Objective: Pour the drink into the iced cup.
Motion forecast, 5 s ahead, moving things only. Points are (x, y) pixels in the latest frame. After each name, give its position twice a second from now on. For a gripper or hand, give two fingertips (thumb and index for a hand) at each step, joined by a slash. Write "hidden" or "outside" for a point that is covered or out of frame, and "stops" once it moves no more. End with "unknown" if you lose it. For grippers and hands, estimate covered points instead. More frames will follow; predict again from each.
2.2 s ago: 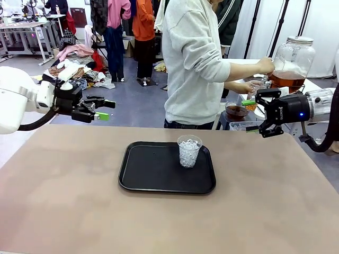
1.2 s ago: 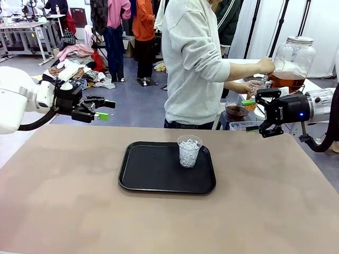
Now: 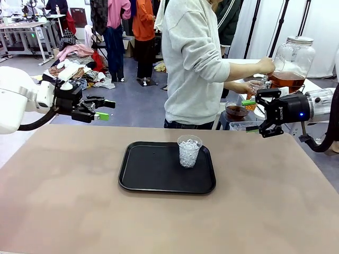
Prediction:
plastic cup of iced tea: (253, 95) (253, 95) (253, 95) (246, 96) (242, 88) (259, 69) (270, 70) hidden hidden hidden hidden
hand on the left: (271, 63)/(273, 70) (271, 63)/(273, 70) (268, 66)/(270, 71) (271, 65)/(273, 68) (264, 71)/(266, 75) (253, 79)/(255, 83) (243, 86)/(244, 91) (231, 92)/(233, 96) (215, 92)/(219, 94) (176, 113)/(176, 118) (164, 124)/(162, 129)
hand on the right: (253, 91)/(257, 87) (253, 91)/(257, 87) (251, 91)/(256, 87) (247, 93)/(253, 89) (242, 83)/(248, 80) (257, 66)/(262, 64) (270, 71)/(273, 66) (266, 75)/(270, 69) (252, 75)/(254, 67) (227, 121)/(230, 123) (228, 127)/(232, 130)

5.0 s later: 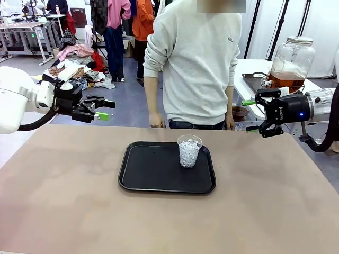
hand on the left: (164, 124)/(162, 129) (159, 125)/(155, 129) (146, 125)/(142, 130) (139, 125)/(135, 130) (135, 125)/(132, 130) (135, 125)/(132, 130) (136, 125)/(133, 130) (139, 125)/(135, 130) (138, 125)/(135, 130) stops
hand on the right: (228, 127)/(232, 130) (222, 126)/(225, 129) (210, 102)/(208, 109) (195, 112)/(193, 129) (192, 114)/(190, 134) (191, 114)/(188, 134) (190, 114)/(188, 134) (191, 112)/(190, 133) (190, 111)/(190, 131) stops
robot's right gripper: (246, 129)/(242, 105) (246, 129)/(242, 105) (246, 129)/(242, 105) (246, 129)/(242, 105) (246, 129)/(242, 105) (246, 129)/(242, 105) (246, 129)/(242, 105) (245, 127)/(242, 105) (245, 131)/(247, 119) (246, 133)/(249, 124) (242, 126)/(245, 121)

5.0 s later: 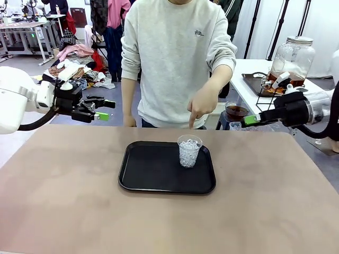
hand on the right: (189, 110)/(191, 128) (189, 109)/(191, 128) (190, 108)/(191, 128) (190, 108)/(191, 128) (188, 109)/(188, 128) (189, 106)/(189, 126) (206, 98)/(206, 105) (203, 127)/(206, 130) (203, 126)/(204, 131) stops
robot's right gripper: (242, 126)/(245, 121) (228, 132)/(231, 138) (221, 135)/(221, 148) (220, 135)/(220, 148) (218, 134)/(218, 148) (209, 140)/(209, 155) (204, 143)/(204, 158) (205, 143)/(205, 158) (202, 144)/(203, 158) (201, 145)/(201, 160) (198, 145)/(199, 159)

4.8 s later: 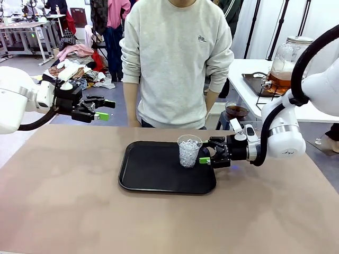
clear plastic cup of ice: (189, 151) (189, 151) (188, 151) (188, 151) (186, 151) (185, 151) (184, 150) (183, 148) (181, 138) (179, 117) (178, 107)
hand on the right: (201, 125)/(202, 130) (201, 125)/(202, 130) (200, 125)/(201, 130) (199, 124)/(201, 130) (200, 125)/(202, 130) (204, 127)/(206, 131) (205, 127)/(208, 131) (205, 127)/(208, 132) (205, 127)/(208, 131) (203, 124)/(206, 128) (190, 100)/(193, 106)
robot's right gripper: (199, 146)/(200, 160) (196, 145)/(197, 159) (194, 147)/(196, 160) (190, 146)/(192, 160) (186, 147)/(188, 161) (183, 146)/(184, 159) (182, 145)/(182, 155) (180, 146)/(180, 154) (179, 135)/(179, 143) (175, 110)/(176, 118) (175, 102)/(174, 109)

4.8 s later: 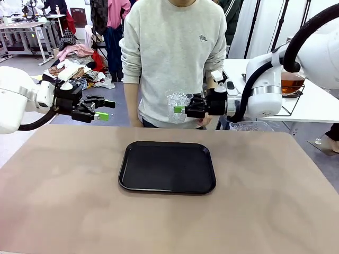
clear plastic cup of ice: (177, 106) (178, 107) (178, 107) (178, 107) (178, 107) (178, 107) (178, 105) (179, 102) (177, 96) (178, 97) (180, 98)
hand on the left: (142, 127)/(139, 132) (142, 127)/(138, 132) (142, 127)/(138, 132) (141, 127)/(137, 132) (139, 127)/(135, 132) (138, 127)/(135, 132) (138, 126)/(135, 132) (139, 126)/(136, 131) (141, 126)/(137, 131) (154, 114)/(151, 122) (167, 103)/(165, 114)
hand on the right: (199, 121)/(200, 125) (176, 69)/(183, 76) (167, 79)/(185, 82) (163, 93)/(188, 99) (164, 96)/(189, 102) (164, 96)/(189, 102) (165, 94)/(188, 100) (167, 90)/(188, 97) (166, 83)/(184, 90) (170, 84)/(186, 93) (174, 86)/(187, 95)
robot's right gripper: (175, 102)/(175, 109) (175, 103)/(175, 110) (175, 103)/(175, 110) (175, 103)/(175, 110) (175, 103)/(175, 110) (175, 103)/(175, 110) (175, 103)/(175, 110) (180, 101)/(180, 111) (191, 100)/(191, 109) (206, 106)/(208, 116) (208, 109)/(210, 120)

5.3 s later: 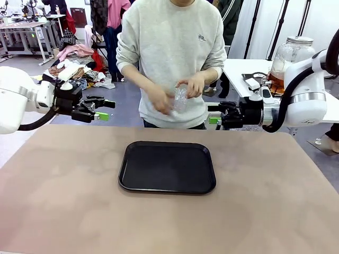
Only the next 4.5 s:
hand on the left: (174, 96)/(173, 108) (203, 92)/(203, 102) (231, 88)/(233, 96) (252, 82)/(256, 88) (264, 73)/(267, 78) (269, 68)/(272, 74) (271, 67)/(273, 73) stops
hand on the right: (176, 86)/(188, 97) (201, 89)/(210, 96) (226, 92)/(233, 96) (243, 94)/(249, 94) (249, 94)/(254, 92) (252, 94)/(257, 92) stops

